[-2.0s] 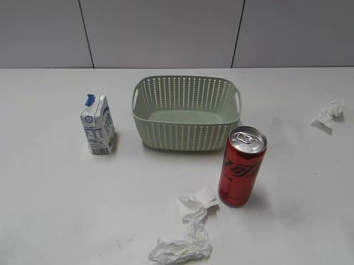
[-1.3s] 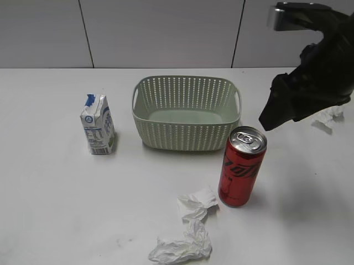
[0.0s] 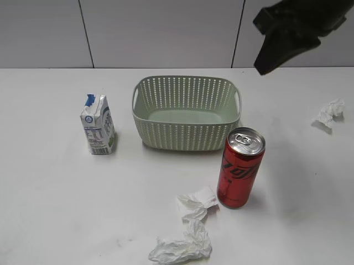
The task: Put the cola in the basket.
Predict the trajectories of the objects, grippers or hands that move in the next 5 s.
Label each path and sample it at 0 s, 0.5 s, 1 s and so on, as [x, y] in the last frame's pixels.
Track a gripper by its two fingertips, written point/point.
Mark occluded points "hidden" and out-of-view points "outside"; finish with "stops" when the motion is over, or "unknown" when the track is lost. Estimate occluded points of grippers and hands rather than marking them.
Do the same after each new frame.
robot's right gripper: [260, 71]/[260, 71] [322, 8]/outside outside outside outside outside outside outside [296, 102]/[326, 96] [237, 142]/[268, 133] [223, 166]/[251, 155]

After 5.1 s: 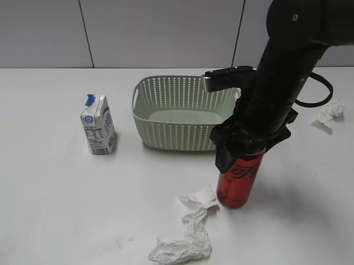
red cola can: [241, 168] [233, 114] [223, 61] [207, 62] [196, 87] [184, 99] [176, 108] stops
robot's right gripper: [224, 168]/[252, 158] [230, 163]/[256, 153] [209, 51]/[236, 43] [189, 67]/[211, 56] [190, 92]/[210, 81] [184, 100]/[204, 88] [182, 91]/[204, 80] [203, 45]/[229, 37] outside outside outside

